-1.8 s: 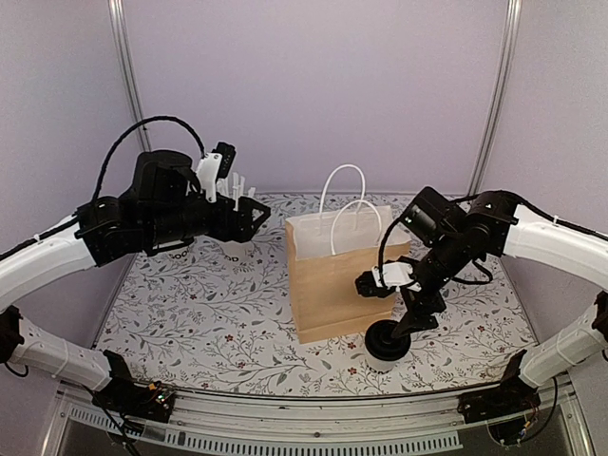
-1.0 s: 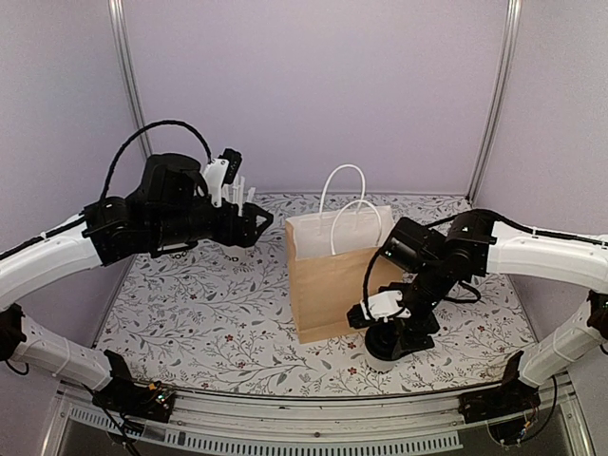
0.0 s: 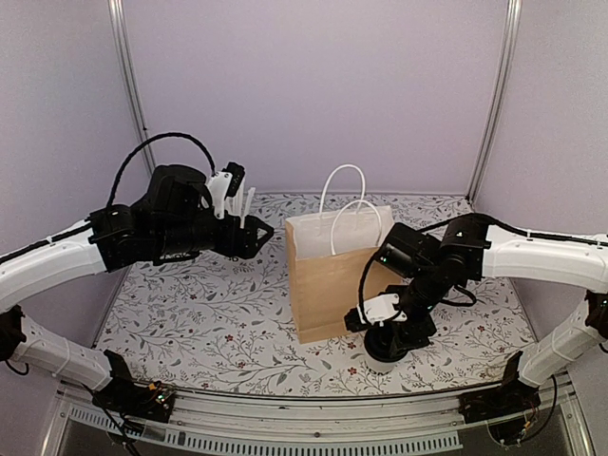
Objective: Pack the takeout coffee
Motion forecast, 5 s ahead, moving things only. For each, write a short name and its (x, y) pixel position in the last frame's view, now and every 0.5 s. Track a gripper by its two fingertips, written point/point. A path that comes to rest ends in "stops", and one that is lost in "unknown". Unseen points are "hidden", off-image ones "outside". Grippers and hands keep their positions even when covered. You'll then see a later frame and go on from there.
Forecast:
white coffee cup with black lid: (386, 347) (395, 345) (431, 293) (444, 225) (389, 196) (377, 229) (380, 261) (384, 292) (383, 299) (377, 304) (370, 307)
brown paper bag with white handles: (345, 273) (345, 273) (345, 273) (345, 273) (345, 273) (345, 275) (348, 283) (355, 292) (359, 305) (360, 310) (361, 314)
robot's left gripper: (239, 223)/(272, 232) (255, 202)/(285, 211) (309, 187)/(331, 202) (318, 206)/(334, 220) (321, 213)/(335, 225) (306, 193)/(326, 208) (279, 188)/(303, 202) (288, 211)/(310, 224) (307, 244)/(327, 254) (322, 262)/(339, 270) (326, 269)/(340, 276)
robot's right gripper: (392, 354)/(382, 324) (405, 351)/(394, 320) (440, 308)/(437, 279) (460, 213)/(464, 185) (412, 204)/(407, 165) (391, 243)/(384, 208) (401, 267)/(389, 232) (397, 295)/(382, 260) (407, 309)/(391, 273) (396, 314)/(380, 277) (395, 320)/(378, 285)

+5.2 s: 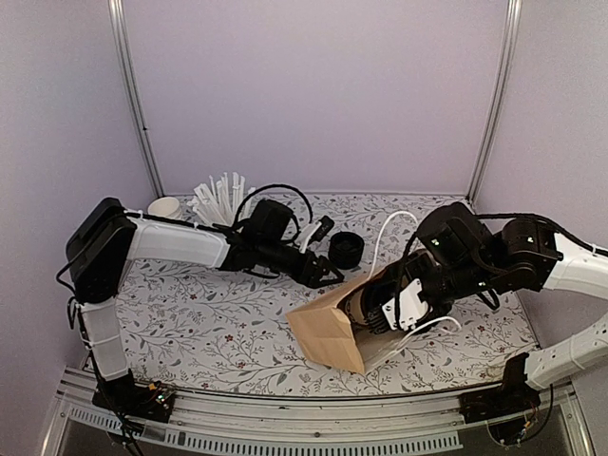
white coffee cup with black lid: (366, 304) (365, 298) (363, 300) (366, 302) (374, 305) (372, 305) (364, 303) (356, 301) (353, 298) (351, 295) (348, 293)
brown paper bag with white handles: (361, 316) (361, 310) (361, 308) (362, 310) (364, 314) (361, 316) (357, 314) (353, 312) (352, 309) (351, 306) (351, 302)
robot's left gripper: (328, 272)/(341, 279) (308, 238)/(324, 248) (340, 233)/(359, 259) (342, 262)/(357, 280) (361, 279)/(368, 292) (372, 284)/(378, 295) (361, 262)/(372, 287) (296, 220)/(310, 228) (315, 262)/(327, 267) (324, 264)/(335, 268) (327, 265)/(337, 269)
robot's right gripper: (393, 319)/(377, 284) (389, 311)/(374, 276) (381, 314)/(369, 278) (390, 317)/(379, 281) (397, 320)/(388, 286) (393, 310)/(383, 277) (387, 312)/(377, 279) (381, 314)/(371, 281) (374, 311)/(364, 279) (371, 307)/(361, 276) (368, 305)/(358, 274)

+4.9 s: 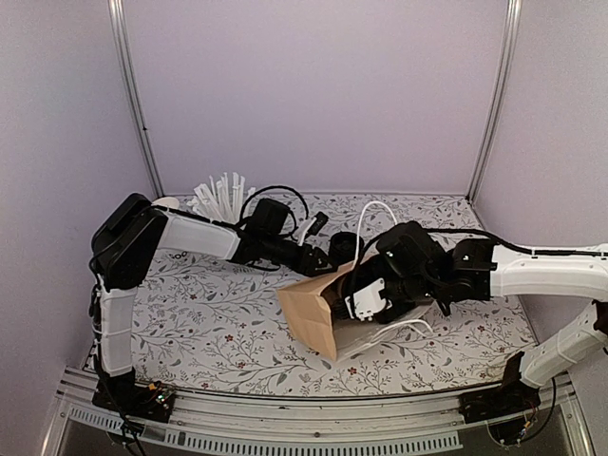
white coffee cup with black lid: (350, 293) (337, 295) (333, 298) hidden hidden hidden hidden hidden hidden hidden hidden
brown paper bag with white handles: (351, 303) (347, 296) (343, 296) (340, 304) (340, 309) (341, 309) (341, 309) (341, 308) (340, 307) (337, 300) (343, 302)
brown cardboard cup carrier: (334, 301) (332, 305) (331, 314) hidden hidden hidden hidden hidden hidden hidden hidden
robot's left gripper: (327, 265)/(336, 269) (320, 269)/(330, 273) (309, 271)/(318, 276) (303, 279)/(312, 284) (301, 277)/(311, 282) (297, 273)/(306, 279) (295, 274)/(304, 280) (293, 276)/(303, 282) (292, 275)/(301, 281) (291, 275)/(301, 280) (271, 229)/(284, 236)
robot's right gripper: (368, 306)/(358, 274) (361, 305)/(350, 273) (360, 310)/(348, 279) (362, 322)/(348, 293) (364, 330)/(350, 302) (363, 333)/(349, 306) (365, 334)/(352, 307) (364, 331)/(352, 304) (363, 328)/(352, 300) (351, 312)/(337, 272) (350, 306)/(337, 262)

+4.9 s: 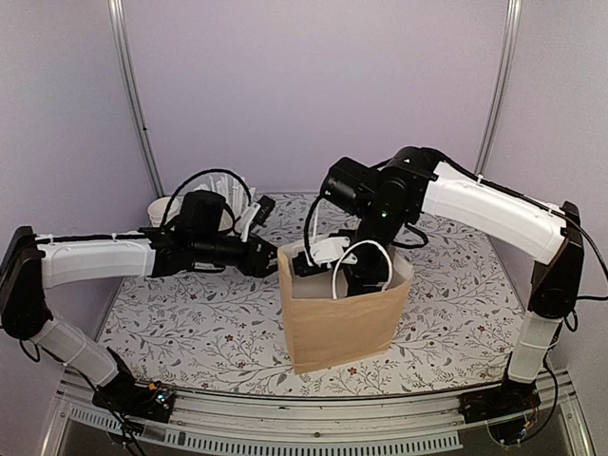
white coffee cup with black lid: hidden hidden hidden hidden hidden (325, 274) (345, 301) (340, 300) hidden hidden hidden
brown paper bag with white handles: (343, 302) (345, 301) (345, 301) (345, 301) (339, 293) (321, 274) (342, 315) (328, 301) (325, 268) (326, 258) (326, 258)
brown cardboard cup carrier: hidden hidden hidden hidden hidden (306, 284) (324, 305) (314, 304) hidden hidden hidden
robot's left gripper: (280, 253)/(292, 260) (272, 200)/(285, 209) (318, 216)/(330, 230) (315, 236)/(321, 246) (315, 241)/(315, 241) (300, 236)/(300, 236) (320, 291)/(320, 291) (311, 274)/(315, 283) (259, 198)/(282, 225) (222, 208)/(250, 227) (178, 206)/(198, 204)
robot's right gripper: (350, 311)/(337, 269) (344, 277)/(333, 228) (394, 228)/(387, 169) (452, 228)/(466, 189) (430, 244)/(451, 222) (426, 252)/(446, 231) (423, 255)/(442, 233) (421, 260)/(438, 239) (420, 263)/(437, 241) (419, 265)/(438, 242) (429, 245)/(453, 222)

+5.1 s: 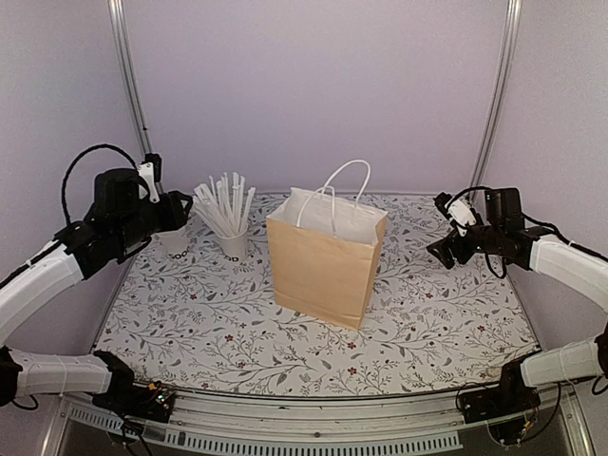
robot's left gripper: (177, 203)/(192, 200) (233, 179)/(247, 178) (254, 185)/(267, 186) (257, 181)/(273, 185) (254, 198)/(267, 202) (251, 197)/(260, 200) (257, 199)/(257, 199) (245, 177)/(252, 179) (238, 183)/(255, 186) (247, 188)/(258, 189) (251, 188)/(251, 188)
robot's right gripper: (429, 248)/(452, 224) (428, 251)/(450, 227) (428, 253)/(449, 229) (427, 256)/(447, 232) (426, 258)/(446, 235) (425, 260)/(445, 237) (425, 263)/(445, 239) (425, 264)/(444, 242) stops

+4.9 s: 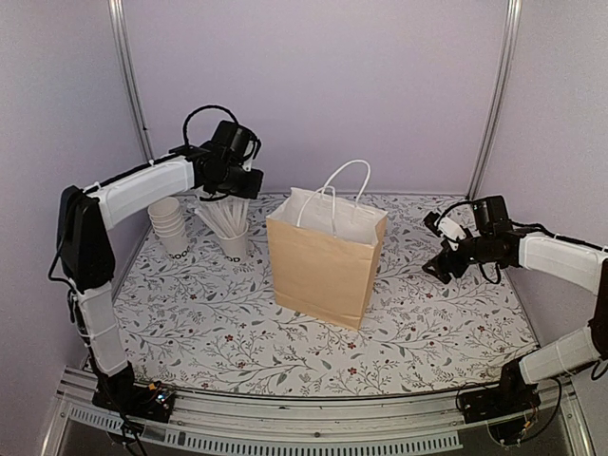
white paper-wrapped straw: (235, 211) (237, 207) (232, 189) (223, 137) (228, 178) (234, 208) stops
robot's left gripper: (252, 188)/(252, 188) (240, 160)/(240, 160) (234, 138)/(234, 138) (217, 93)/(217, 93) (229, 127)/(229, 127) (241, 161)/(241, 161) (234, 162)/(246, 165) (221, 189)/(236, 193) (245, 236)/(255, 250) (257, 222)/(264, 238) (265, 227)/(269, 237)
robot's right gripper: (424, 268)/(443, 245) (421, 273)/(439, 251) (421, 274)/(439, 251) (420, 276)/(438, 253) (421, 277)/(438, 254) (421, 278)/(438, 255) (421, 280)/(437, 257) (418, 284)/(434, 261) (417, 287)/(432, 265) stops

